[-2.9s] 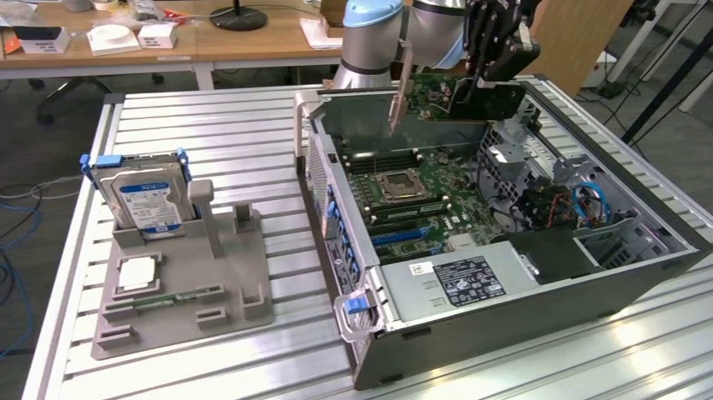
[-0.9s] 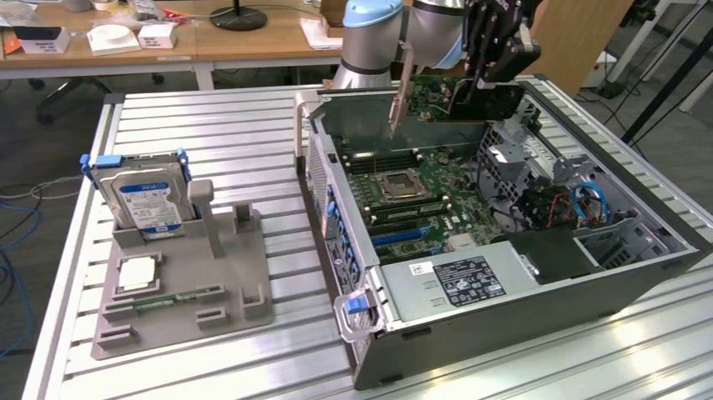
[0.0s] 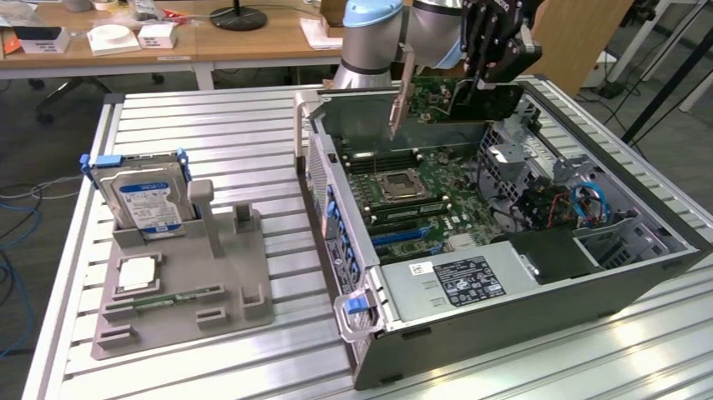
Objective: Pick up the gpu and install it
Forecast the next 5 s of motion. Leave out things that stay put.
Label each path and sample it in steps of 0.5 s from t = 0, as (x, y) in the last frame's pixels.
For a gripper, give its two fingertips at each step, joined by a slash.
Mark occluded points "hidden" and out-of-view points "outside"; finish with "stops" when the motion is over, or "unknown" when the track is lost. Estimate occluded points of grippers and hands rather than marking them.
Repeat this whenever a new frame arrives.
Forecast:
green graphics card: (457, 100) (456, 101) (455, 103) (455, 105) (454, 107) (453, 109) (453, 110) (452, 112) (451, 114) stops
gripper: (467, 96)/(472, 104) (467, 97)/(472, 105) (466, 99)/(471, 107) (465, 101)/(471, 109) (464, 103)/(470, 111) (463, 105)/(469, 112) (463, 107)/(469, 114) (462, 108)/(468, 116) stops

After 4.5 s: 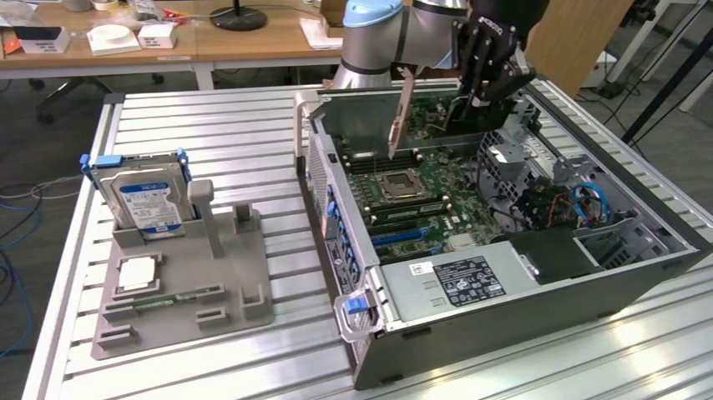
green graphics card: (451, 116) (450, 118) (450, 119) (450, 120) (449, 123) (447, 126) (446, 131) (446, 132) (445, 133) (444, 136) (442, 139)
gripper: (461, 112)/(467, 120) (460, 113)/(466, 121) (460, 114)/(466, 122) (460, 115)/(466, 122) (459, 117)/(465, 125) (457, 121)/(463, 129) (456, 126)/(462, 134) (456, 128)/(461, 136) (456, 128)/(461, 136) (455, 131)/(461, 139) (453, 136)/(458, 144)

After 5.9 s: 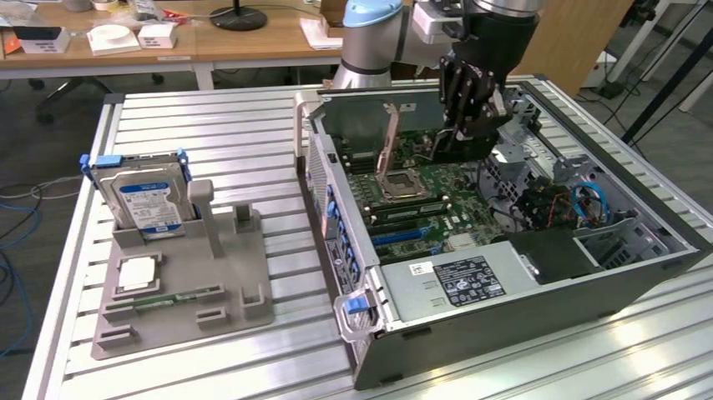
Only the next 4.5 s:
green graphics card: (438, 146) (434, 149) (431, 153) (429, 157) (429, 160) (429, 163) (429, 166) stops
gripper: (448, 142)/(453, 150) (445, 146)/(450, 154) (443, 150)/(448, 158) (441, 153)/(446, 161) (441, 157)/(446, 165) (441, 160)/(445, 168) (440, 163)/(445, 171) stops

